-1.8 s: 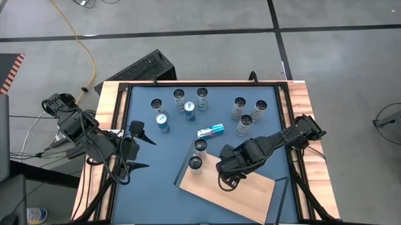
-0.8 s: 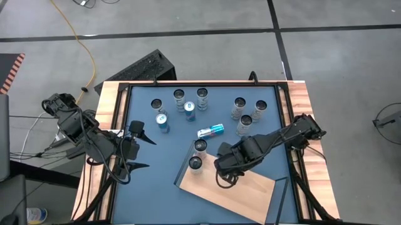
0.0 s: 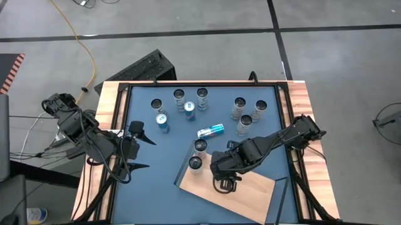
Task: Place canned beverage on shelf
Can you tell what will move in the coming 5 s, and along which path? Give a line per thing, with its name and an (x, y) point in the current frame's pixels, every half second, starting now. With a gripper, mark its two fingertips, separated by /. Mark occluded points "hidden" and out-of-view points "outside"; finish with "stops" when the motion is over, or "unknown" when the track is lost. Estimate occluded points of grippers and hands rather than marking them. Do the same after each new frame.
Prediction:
silver can with black lid: hidden (215, 181) (213, 180) hidden hidden hidden hidden hidden hidden (207, 184) (207, 184)
robot's right gripper: (222, 175)/(224, 166) (220, 182)/(222, 170) (217, 182)/(219, 170) (212, 179)/(213, 167) (207, 184)/(208, 171) (208, 188)/(207, 175) (207, 186)/(206, 173) (207, 190)/(207, 175) (208, 192)/(208, 176) (227, 191)/(231, 176) (218, 193)/(222, 186)

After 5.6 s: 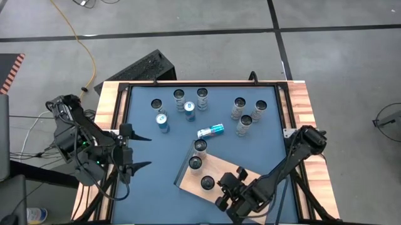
silver can with black lid: (207, 184) (206, 184) (203, 183) (203, 183) (203, 183) (201, 183) (198, 182) (198, 182) (195, 181) stops
robot's left gripper: (153, 141)/(152, 162) (152, 141)/(152, 161) (151, 139)/(151, 159) (148, 138)/(149, 159) (147, 138)/(149, 159) (147, 137)/(149, 158) stops
robot's right gripper: (217, 182)/(217, 182) (209, 174)/(209, 174) (210, 173)/(210, 173) (212, 181)/(212, 181) (211, 185)/(211, 185) (208, 184)/(208, 184) (206, 180)/(206, 180) (208, 186)/(208, 186) (202, 183)/(202, 183) (201, 186)/(201, 186) (199, 184)/(199, 184)

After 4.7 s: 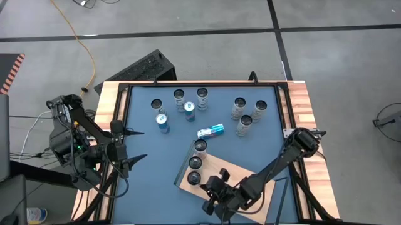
robot's left gripper: (146, 135)/(148, 155) (146, 135)/(148, 155) (145, 135)/(148, 155) (146, 135)/(148, 155) (145, 133)/(148, 152) (148, 144)/(151, 163) (151, 144)/(153, 162) (151, 144)/(153, 162) (151, 144)/(153, 162) (151, 144)/(153, 162) (157, 155)/(158, 173)
robot's right gripper: (200, 185)/(200, 185) (197, 185)/(197, 185) (197, 185)/(197, 185) (196, 183)/(196, 183) (201, 184)/(201, 184) (204, 174)/(204, 174) (204, 166)/(204, 166) (202, 170)/(202, 170) (205, 164)/(205, 164) (202, 166)/(202, 166) (203, 171)/(203, 171)

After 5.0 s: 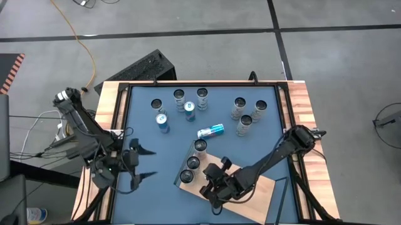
robot's left gripper: (157, 155)/(158, 173) (164, 159)/(163, 177) stops
robot's right gripper: (203, 171)/(203, 171) (199, 177)/(199, 177) (208, 167)/(208, 167) (210, 146)/(210, 146) (210, 150)/(210, 150) (224, 148)/(224, 148) (224, 153)/(224, 153) (225, 146)/(225, 146) (213, 143)/(213, 143) (207, 145)/(207, 145) (206, 147)/(206, 147)

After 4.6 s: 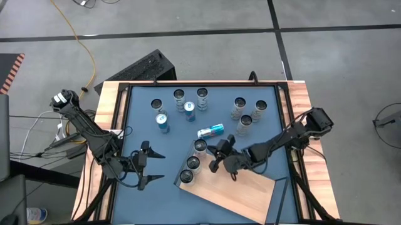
silver can with black lid: (244, 126) (244, 126) (244, 126) (244, 126) (244, 126) (244, 126) (244, 126) (241, 127) (237, 130) (220, 139) (212, 148)
robot's left gripper: (166, 158)/(165, 176) (166, 158)/(165, 176) (165, 158)/(165, 175) (161, 147)/(160, 165) stops
robot's right gripper: (207, 146)/(207, 146) (206, 148)/(206, 148) (208, 152)/(208, 152) (230, 130)/(231, 129) (244, 133)/(251, 121) (246, 125)/(252, 112) (244, 127)/(249, 114) (243, 126)/(248, 116) (240, 130)/(245, 122) (229, 136)/(234, 127) (218, 149)/(223, 139)

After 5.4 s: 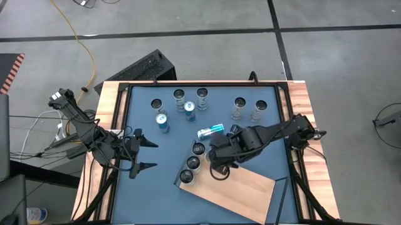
robot's right gripper: (219, 154)/(224, 144) (218, 161)/(222, 151) (221, 161)/(225, 151) (220, 161)/(224, 149) (218, 163)/(223, 152) (217, 164)/(220, 152) (214, 166)/(219, 151) (212, 168)/(218, 153) (230, 154)/(232, 150) (236, 145)/(236, 145) (231, 149)/(231, 149)

